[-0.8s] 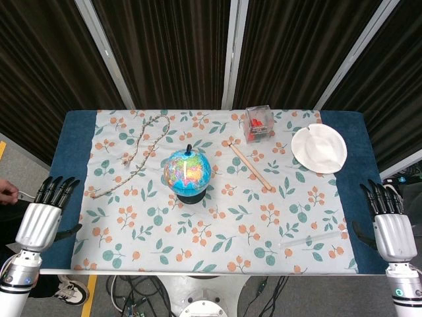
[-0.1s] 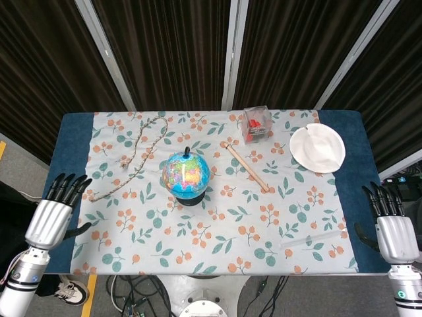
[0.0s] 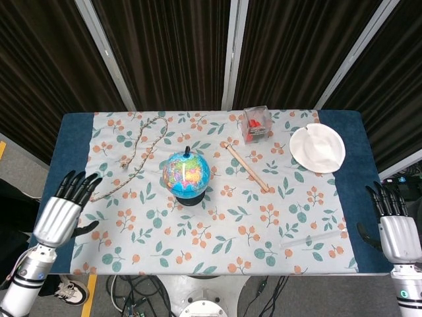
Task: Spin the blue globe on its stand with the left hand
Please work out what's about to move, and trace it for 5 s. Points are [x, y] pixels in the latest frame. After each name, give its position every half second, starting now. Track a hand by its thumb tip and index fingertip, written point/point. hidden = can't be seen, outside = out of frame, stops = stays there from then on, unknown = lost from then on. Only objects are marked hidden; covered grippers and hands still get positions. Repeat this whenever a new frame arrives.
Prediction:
left robot hand: [98, 223]/[102, 178] [147, 224]/[164, 187] [176, 223]/[200, 188] [174, 220]/[197, 185] [172, 219]/[194, 184] [161, 216]/[180, 179] [157, 212]/[174, 173] [166, 215]/[184, 177] [166, 215]/[184, 178] [150, 207]/[164, 168] [164, 216]/[183, 179]

